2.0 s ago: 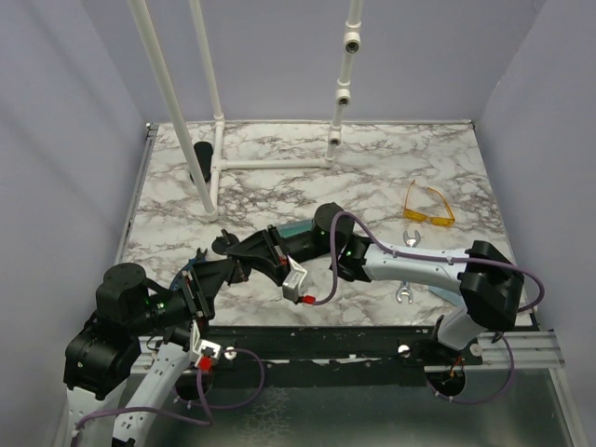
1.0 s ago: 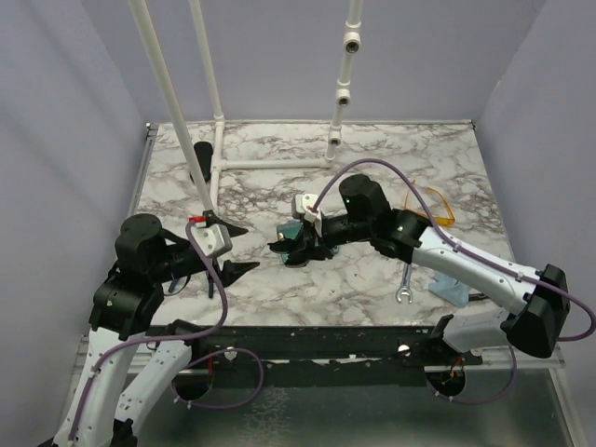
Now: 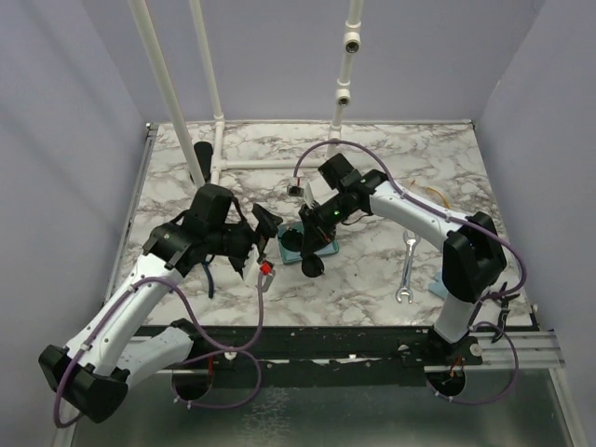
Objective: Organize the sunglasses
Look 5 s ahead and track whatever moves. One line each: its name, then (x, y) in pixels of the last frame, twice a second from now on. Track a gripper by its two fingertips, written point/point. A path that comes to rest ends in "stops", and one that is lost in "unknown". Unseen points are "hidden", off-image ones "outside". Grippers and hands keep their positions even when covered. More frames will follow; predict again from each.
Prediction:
dark aviator sunglasses: (303, 252) (302, 252) (306, 252) (314, 247) (313, 243) (312, 243) (309, 247) stops
robot's left gripper: (282, 221)/(266, 254) (299, 228)/(278, 256) (298, 230)/(282, 256) (288, 229)/(277, 263) (260, 214)/(269, 254) (254, 213)/(267, 252) stops
robot's right gripper: (302, 255)/(302, 254) (300, 256)/(300, 254) (303, 258)/(303, 257) (318, 246)/(318, 244) (307, 248)/(307, 246) (313, 245)/(313, 243) (309, 249)/(309, 246) (310, 251)/(309, 249) (311, 258)/(308, 247) (311, 257)/(308, 244) (311, 255)/(309, 239)

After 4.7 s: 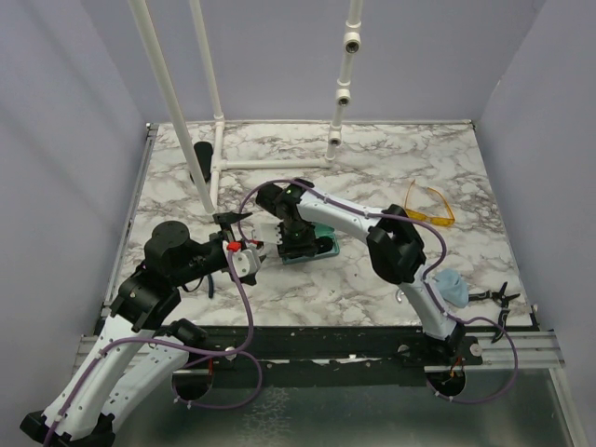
dark aviator sunglasses: (308, 246) (308, 246) (308, 246) (308, 246) (308, 246) (308, 246) (304, 250) (308, 258) (306, 258) (307, 261) (305, 269)
teal rectangular glasses case: (307, 240) (307, 240) (307, 240) (307, 240) (307, 240) (307, 240) (305, 245) (310, 252) (309, 253) (310, 258) (309, 267)
robot's left gripper: (253, 215)/(266, 254) (253, 214)/(266, 253) (253, 214)/(266, 253) (253, 214)/(266, 253) (252, 235)/(258, 267) (259, 266)/(255, 284) (274, 270)/(269, 284) (278, 267)/(276, 271) (280, 266)/(280, 268) (283, 264)/(283, 264) (285, 254)/(285, 254)
robot's right gripper: (312, 256)/(309, 242) (313, 255)/(310, 238) (313, 252)/(310, 233) (310, 250)/(309, 230) (297, 217)/(302, 198) (289, 222)/(291, 215) (290, 229)/(291, 225) (294, 236)/(295, 232) (295, 234)/(296, 231) (296, 240)/(298, 236) (295, 266)/(300, 259)

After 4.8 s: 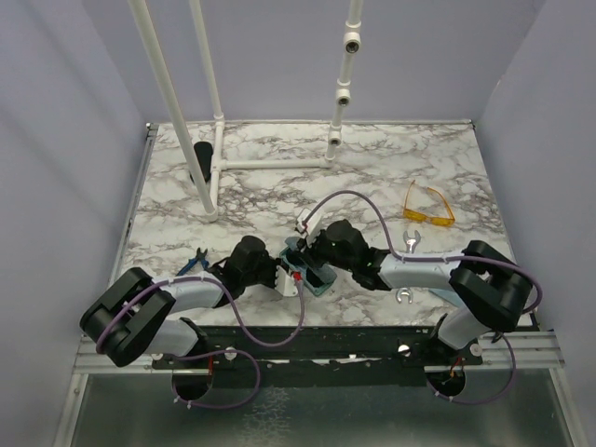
teal rectangular glasses case: (309, 266) (308, 269) (308, 269) (308, 270) (308, 270) (357, 235) (365, 220) (368, 214) stops
robot's left gripper: (282, 261)/(282, 261) (285, 253)/(285, 253) (267, 237)/(271, 260) (219, 212)/(251, 227) (206, 217)/(238, 224) (208, 216)/(240, 224) (207, 215)/(239, 224) (202, 215)/(235, 222) (156, 182)/(200, 188) (98, 138)/(146, 130) (102, 169)/(133, 157)
robot's right gripper: (294, 252)/(297, 247) (297, 269)/(306, 257) (303, 271)/(327, 252) (300, 264)/(326, 247) (296, 277)/(318, 261) (346, 234)/(366, 231) (352, 209)/(381, 208) (362, 183)/(394, 179) (364, 203)/(395, 195) (367, 199)/(398, 190) (364, 200)/(395, 189)

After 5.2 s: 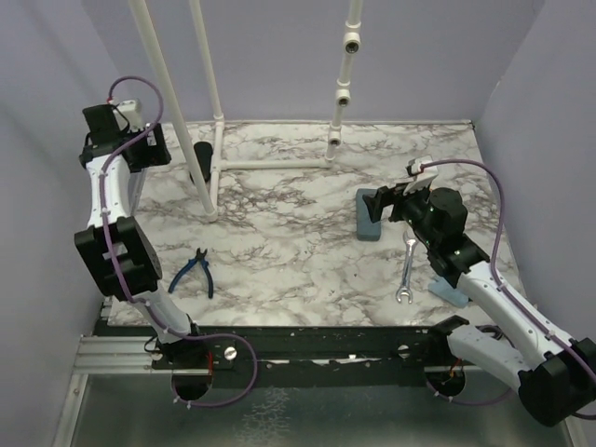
black clamshell case with tan lining: (201, 162) (201, 162) (199, 162) (195, 162) (193, 162) (156, 152) (112, 136) (139, 119) (178, 127) (239, 173) (299, 220)
robot's left gripper: (136, 160)/(167, 156) (186, 155)/(209, 159) (191, 156)/(206, 159) (178, 156)/(197, 161) (179, 167)/(194, 173) (169, 175)/(185, 179) (84, 142)/(112, 145) (113, 97)/(146, 110) (150, 127)/(172, 139) (221, 132)/(236, 146) (305, 219)/(306, 244)
robot's right gripper: (365, 195)/(396, 184) (364, 199)/(394, 190) (363, 202)/(393, 192) (363, 202)/(394, 192) (363, 204)/(393, 193) (365, 202)/(396, 189) (360, 208)/(387, 193) (355, 218)/(376, 198) (348, 215)/(365, 195) (342, 205)/(359, 187) (345, 204)/(363, 186)

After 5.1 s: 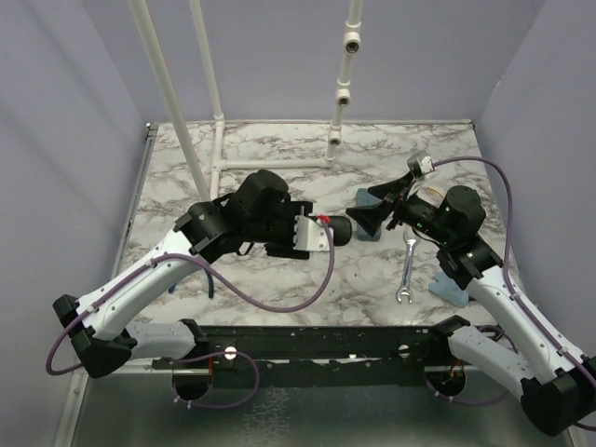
black clamshell case with tan lining: (311, 230) (298, 236) (293, 235) (302, 216) (323, 230) (323, 233) stops
robot's left gripper: (301, 218)/(300, 243) (286, 238)/(276, 245) (286, 229)/(278, 232) (294, 196)/(296, 220) (316, 235)/(320, 258) (317, 237)/(320, 261) (316, 236)/(319, 260) (315, 235)/(319, 259) (315, 234)/(319, 258) (312, 230)/(318, 264) (310, 212)/(320, 251)
robot's right gripper: (348, 208)/(368, 189) (331, 232)/(343, 211) (316, 259)/(324, 229) (340, 257)/(352, 217) (324, 256)/(329, 218) (322, 258)/(318, 219) (319, 248)/(317, 219) (322, 256)/(321, 220) (320, 249)/(320, 222) (320, 247)/(320, 225) (317, 249)/(318, 228)

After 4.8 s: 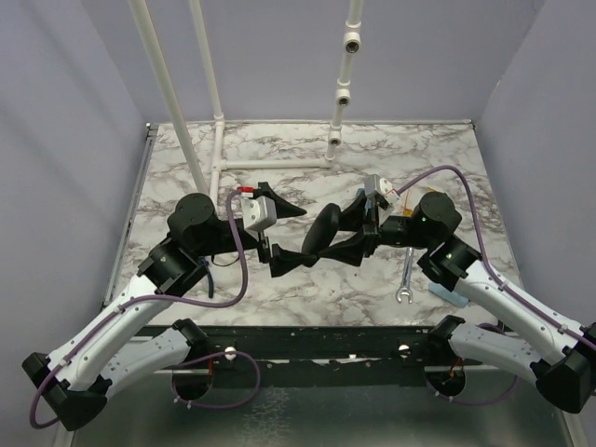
black clamshell case with tan lining: (321, 235) (320, 237) (321, 234) (318, 234) (306, 235) (292, 237) (279, 245) (278, 249) (278, 247) (276, 245) (275, 242)
robot's left gripper: (307, 214)/(316, 255) (311, 211)/(322, 241) (305, 206)/(316, 236) (286, 185)/(303, 213) (299, 218)/(304, 229) (290, 216)/(290, 217) (262, 232)/(262, 234) (267, 232)/(267, 233) (268, 229)/(268, 240) (268, 223)/(268, 244) (272, 205)/(280, 236)
robot's right gripper: (319, 248)/(320, 227) (317, 252)/(317, 230) (321, 252)/(322, 229) (324, 259)/(323, 236) (321, 252)/(320, 230) (319, 243)/(330, 213) (357, 213)/(389, 211) (366, 215)/(399, 215) (367, 216)/(399, 215) (370, 216)/(402, 217) (422, 215)/(447, 236)

